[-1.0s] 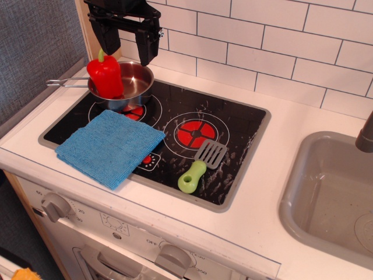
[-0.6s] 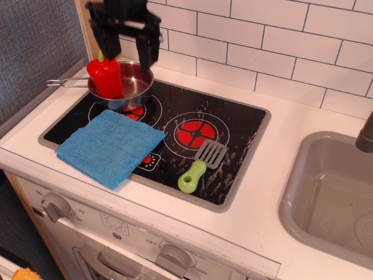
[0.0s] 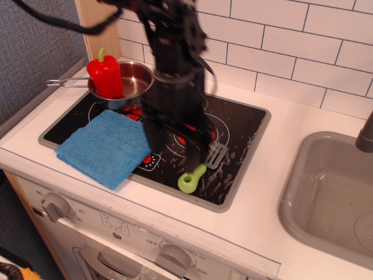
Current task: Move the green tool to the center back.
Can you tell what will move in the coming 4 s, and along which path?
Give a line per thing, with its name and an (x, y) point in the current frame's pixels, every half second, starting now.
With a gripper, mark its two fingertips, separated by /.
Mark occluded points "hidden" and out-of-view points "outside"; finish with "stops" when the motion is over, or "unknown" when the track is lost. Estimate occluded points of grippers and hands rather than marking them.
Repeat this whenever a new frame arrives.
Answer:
grey spatula with green handle: (202, 165) (202, 165) (200, 162) (199, 115) (195, 55) (177, 71) (177, 98) (177, 101) (176, 101)
red bell pepper: (105, 75) (105, 75) (105, 75) (105, 75) (105, 75) (115, 73) (131, 71) (110, 68) (112, 75)
black robot gripper: (156, 151)/(194, 169) (162, 175)/(194, 195) (168, 177)/(185, 185) (168, 130)/(186, 138) (168, 71)/(186, 78) (152, 84)/(170, 90) (152, 108)/(169, 114) (149, 100)/(173, 109) (145, 82)/(178, 95)

